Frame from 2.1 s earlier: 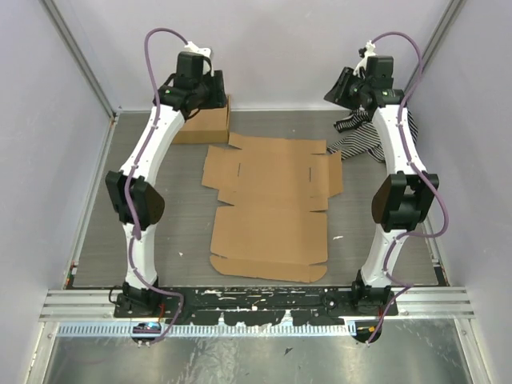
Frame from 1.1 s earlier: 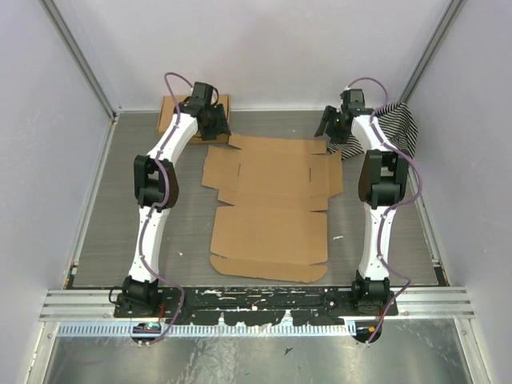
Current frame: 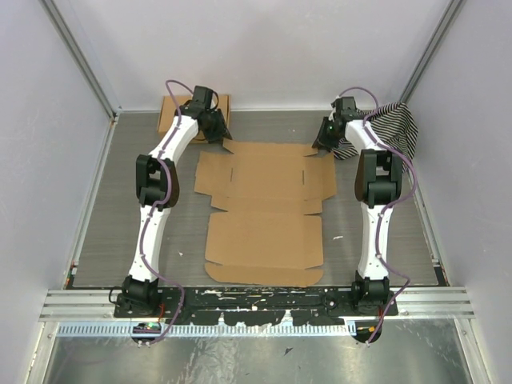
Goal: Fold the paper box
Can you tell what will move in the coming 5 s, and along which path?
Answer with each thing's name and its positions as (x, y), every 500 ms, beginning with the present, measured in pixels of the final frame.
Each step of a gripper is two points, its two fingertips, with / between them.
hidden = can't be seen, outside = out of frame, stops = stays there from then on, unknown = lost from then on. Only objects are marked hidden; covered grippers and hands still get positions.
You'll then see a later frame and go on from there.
robot's left gripper: (223, 141)/(230, 138) (226, 147)/(230, 145) (230, 151)/(237, 149) (233, 152)/(240, 149) (232, 150)/(238, 148) (235, 142)/(241, 140) (243, 144)/(248, 142) (227, 149)/(232, 146) (216, 142)/(219, 140) (216, 150)/(216, 150) (217, 149)/(217, 149)
robot's right gripper: (312, 147)/(315, 148) (308, 144)/(309, 144) (293, 148)/(300, 150) (293, 150)/(301, 152) (294, 148)/(302, 150) (293, 145)/(302, 147) (286, 149)/(295, 150) (284, 153)/(292, 154) stops

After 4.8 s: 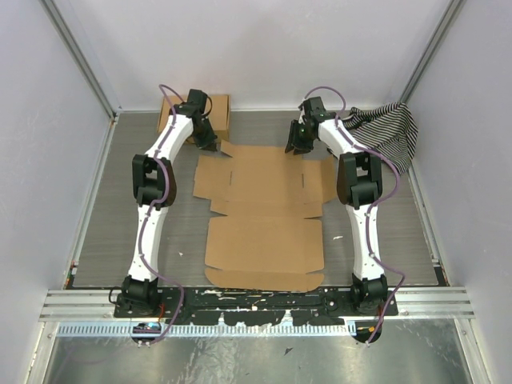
robot's left gripper: (214, 150)/(214, 150) (228, 148)/(228, 148) (238, 152)/(240, 151) (231, 149)/(235, 146) (198, 157)/(206, 153) (194, 205)/(204, 200) (203, 211)/(213, 207) (214, 207)/(223, 204) (225, 200)/(235, 197) (235, 208)/(244, 205) (229, 178)/(238, 175)
robot's right gripper: (285, 152)/(292, 154) (285, 153)/(292, 154) (285, 153)/(292, 154) (285, 150)/(295, 153) (307, 142)/(326, 149) (309, 209)/(328, 216) (307, 212)/(325, 219) (302, 199)/(319, 205) (285, 193)/(302, 197) (276, 207)/(293, 210) (274, 180)/(291, 183)

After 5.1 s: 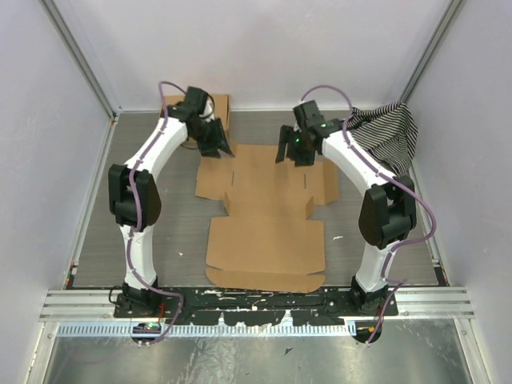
brown cardboard box blank: (266, 217) (268, 218) (268, 218) (277, 213) (270, 174) (275, 174) (276, 174) (276, 171) (276, 163) (278, 155) (275, 161)
robot's left gripper: (220, 157)/(230, 153) (223, 148)/(231, 144) (230, 143)/(236, 140) (234, 145)/(234, 145) (234, 106)/(234, 106) (243, 103)/(243, 103) (245, 104)/(245, 104) (239, 104)/(248, 105) (220, 87)/(236, 88) (224, 101)/(236, 101) (228, 108)/(239, 109)
robot's right gripper: (278, 162)/(296, 165) (300, 160)/(317, 164) (303, 153)/(320, 158) (305, 151)/(322, 155) (313, 134)/(330, 138) (321, 124)/(337, 127) (329, 128)/(333, 129) (330, 136)/(330, 136) (326, 116)/(326, 116) (328, 115)/(328, 115) (327, 126)/(327, 126)

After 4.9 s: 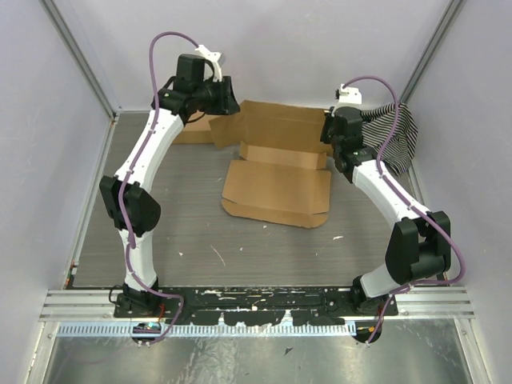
brown cardboard box blank: (275, 161) (272, 164) (270, 165) (267, 167) (266, 167) (265, 168) (263, 171) (259, 171) stops
robot's left gripper: (228, 108)/(239, 108) (230, 112)/(241, 112) (226, 104)/(238, 105) (229, 108)/(241, 108) (231, 108)/(240, 109) (236, 112)/(236, 112) (235, 131)/(235, 131) (229, 135)/(229, 135) stops
robot's right gripper: (327, 125)/(327, 125) (325, 133)/(325, 133) (323, 135)/(323, 135) (320, 137)/(320, 137) (319, 138)/(319, 138) (315, 139)/(317, 139) (314, 123)/(328, 124) (333, 156)/(342, 158) (346, 160)/(355, 161) (323, 156)/(330, 155) (307, 157)/(313, 155)

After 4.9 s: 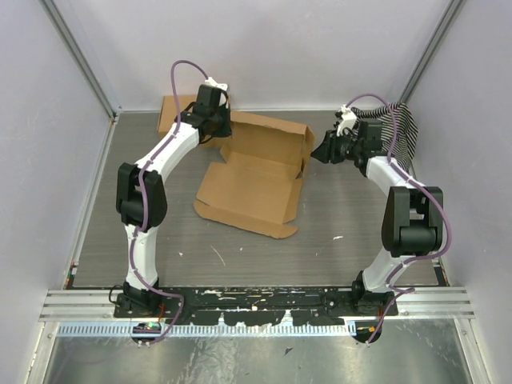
robot's right gripper: (311, 154)/(317, 153) (316, 150)/(324, 148) (315, 148)/(322, 147) (315, 140)/(321, 139) (314, 140)/(320, 139) (312, 141)/(318, 140) (311, 151)/(318, 149) (300, 153)/(308, 150) (293, 152)/(302, 148) (296, 151)/(304, 148) (321, 143)/(330, 141)

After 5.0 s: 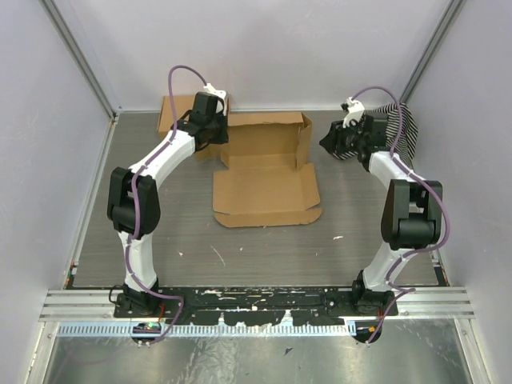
brown cardboard box blank: (263, 167) (263, 167) (262, 165) (263, 163) (259, 168) (260, 164) (269, 168) (278, 182) (281, 192) stops
robot's left gripper: (226, 138)/(226, 138) (227, 138)/(227, 138) (227, 135)/(227, 135) (226, 135)/(226, 135) (225, 138)/(225, 138) (218, 145)/(224, 146) (169, 114)/(183, 112) (187, 144)/(197, 142) (195, 141)/(202, 140) (208, 151)/(214, 150) (222, 154)/(227, 155)
robot's right gripper: (319, 143)/(328, 140) (303, 143)/(310, 140) (293, 139)/(301, 135) (298, 130)/(298, 130) (299, 137)/(299, 137) (310, 148)/(310, 148) (325, 159)/(325, 159) (328, 160)/(328, 160) (325, 161)/(325, 161) (322, 159)/(322, 159) (321, 158)/(321, 158)

